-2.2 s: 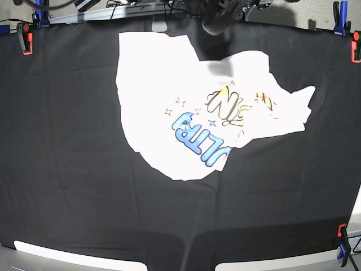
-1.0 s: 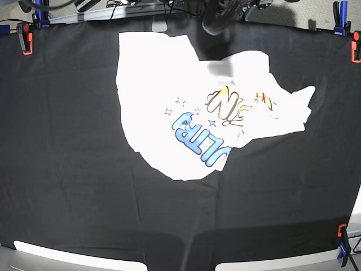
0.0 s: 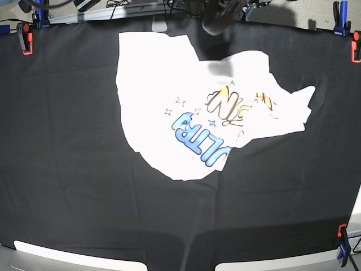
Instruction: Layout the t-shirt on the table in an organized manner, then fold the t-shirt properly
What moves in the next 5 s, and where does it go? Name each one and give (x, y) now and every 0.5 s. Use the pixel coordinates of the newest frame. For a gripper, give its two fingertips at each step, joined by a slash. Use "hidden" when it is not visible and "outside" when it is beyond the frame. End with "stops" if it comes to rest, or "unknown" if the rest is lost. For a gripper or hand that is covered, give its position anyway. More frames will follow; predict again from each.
white printed t-shirt: (199, 104) (199, 104) (199, 104) (199, 104) (199, 104) (199, 104) (199, 104) (199, 104) (199, 104) (191, 105) (166, 110)
robot's left gripper: (220, 6)/(203, 6) (220, 5)/(203, 6) outside outside outside (281, 20)/(257, 18) (296, 97)/(270, 96) (312, 132)/(285, 128) stops
robot's right gripper: outside outside outside outside outside (84, 16)/(72, 21) (86, 94)/(73, 97) (120, 120)/(107, 120) (131, 112)/(119, 112) (142, 103)/(137, 104) (120, 105)/(119, 105)

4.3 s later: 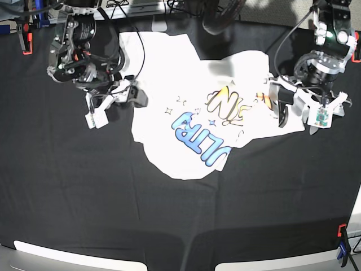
white printed t-shirt: (201, 103) (176, 108) (152, 113) (131, 116) (127, 114) (122, 113) (120, 112) (120, 112) (121, 109) (126, 99) (126, 98)
robot's left gripper: (311, 131)/(284, 126) (311, 131)/(284, 126) (306, 131)/(279, 126) (300, 130)/(274, 127) (262, 123)/(239, 118) (218, 122)/(196, 114) (197, 115)/(177, 100) (186, 106)/(186, 106) (173, 57)/(173, 57) (192, 25)/(192, 24) (205, 35)/(193, 24)
robot's right gripper: (144, 104)/(133, 106) (139, 103)/(138, 103) (55, 111)/(55, 111) outside outside outside outside outside outside outside (5, 128)/outside

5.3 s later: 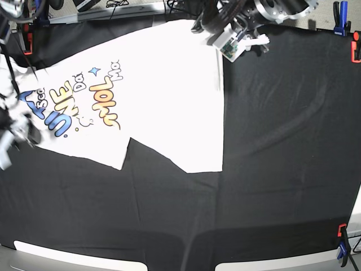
white printed t-shirt: (126, 98) (126, 98) (126, 98) (126, 98) (126, 98) (125, 97) (125, 97) (125, 97) (125, 97) (125, 103) (128, 113)
robot's left gripper: (203, 38)/(191, 26) (203, 39)/(191, 27) (203, 39)/(191, 27) (203, 39)/(191, 27) (202, 40)/(190, 28) (218, 119)/(203, 107) (201, 171)/(189, 165) (222, 168)/(211, 164) (208, 151)/(208, 151) (213, 161)/(213, 161) (250, 187)/(250, 187)
robot's right gripper: (43, 142)/(32, 145) (104, 172)/(93, 181) (116, 162)/(106, 168) (121, 164)/(110, 170) (114, 159)/(114, 160) (80, 164)/(79, 165) (72, 159)/(71, 160) (72, 160)/(71, 160) (72, 160)/(71, 160) (72, 178)/(71, 179) (60, 226)/(59, 227)

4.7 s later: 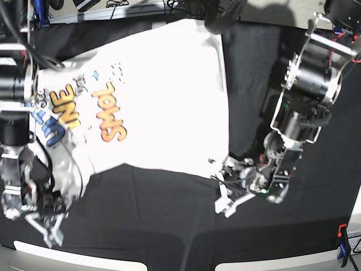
white printed t-shirt: (125, 107) (130, 117) (136, 127) (139, 132) stops
robot's left gripper: (220, 171)/(220, 171) (263, 200)/(263, 200) (243, 212)/(243, 212) (244, 209)/(243, 208) (244, 204)/(236, 200) (215, 159)/(206, 151) (217, 103)/(207, 94) (215, 76)/(206, 67) (215, 77)/(206, 67) (215, 77)/(206, 67) (217, 65)/(208, 55)
robot's right gripper: (64, 205)/(63, 206) (57, 233)/(56, 233) (57, 225)/(56, 225) (67, 251)/(65, 251) (78, 243)/(62, 243) (75, 194)/(60, 201) (46, 105)/(35, 120) (29, 61)/(20, 77) (25, 64)/(15, 76) (22, 69)/(14, 78) (25, 73)/(24, 73)

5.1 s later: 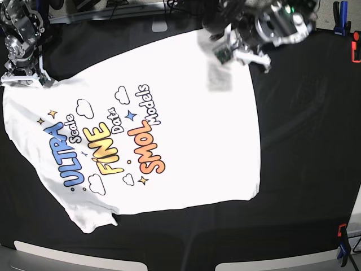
white printed t-shirt: (139, 130) (139, 130) (139, 130) (139, 129) (141, 125) (145, 121) (148, 134) (149, 147) stops
robot's left gripper: (220, 55)/(212, 45) (217, 37)/(209, 26) (226, 38)/(217, 26) (227, 32)/(227, 31) (255, 30)/(254, 29) (267, 33)/(267, 33) (252, 69)/(252, 68) (250, 106)/(249, 106) (271, 118)/(271, 118) (267, 120)/(267, 119) (265, 120)/(265, 119)
robot's right gripper: (24, 73)/(24, 73) (25, 72)/(24, 72) (24, 72)/(24, 72) (29, 74)/(28, 74) (24, 66)/(24, 66) (37, 70)/(37, 70) (7, 118)/(7, 119) (5, 135)/(4, 135) (16, 132)/(16, 133) (49, 146)/(49, 147) (61, 164)/(60, 164)

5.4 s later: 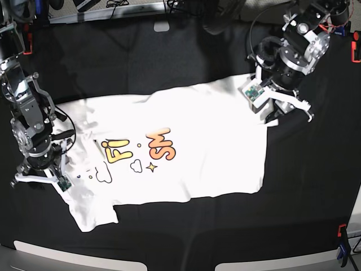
white printed t-shirt: (151, 147) (150, 147) (150, 147) (150, 147) (150, 147) (150, 147) (150, 146) (153, 136) (159, 114) (163, 96) (164, 94)
robot's left gripper: (269, 125)/(259, 116) (269, 115)/(259, 106) (259, 85)/(248, 73) (263, 89)/(255, 75) (264, 88)/(260, 81) (260, 83)/(260, 83) (260, 83)/(260, 83) (275, 87)/(274, 87) (296, 67)/(296, 66) (299, 39)/(299, 38) (303, 38)/(297, 28)
robot's right gripper: (56, 175)/(44, 185) (62, 154)/(52, 166) (47, 127)/(39, 140) (47, 127)/(38, 141) (42, 109)/(35, 122) (44, 99)/(39, 113) (49, 104)/(47, 110) (56, 95)/(56, 95) (52, 51)/(52, 51) (49, 35)/(49, 35) (53, 24)/(50, 35)

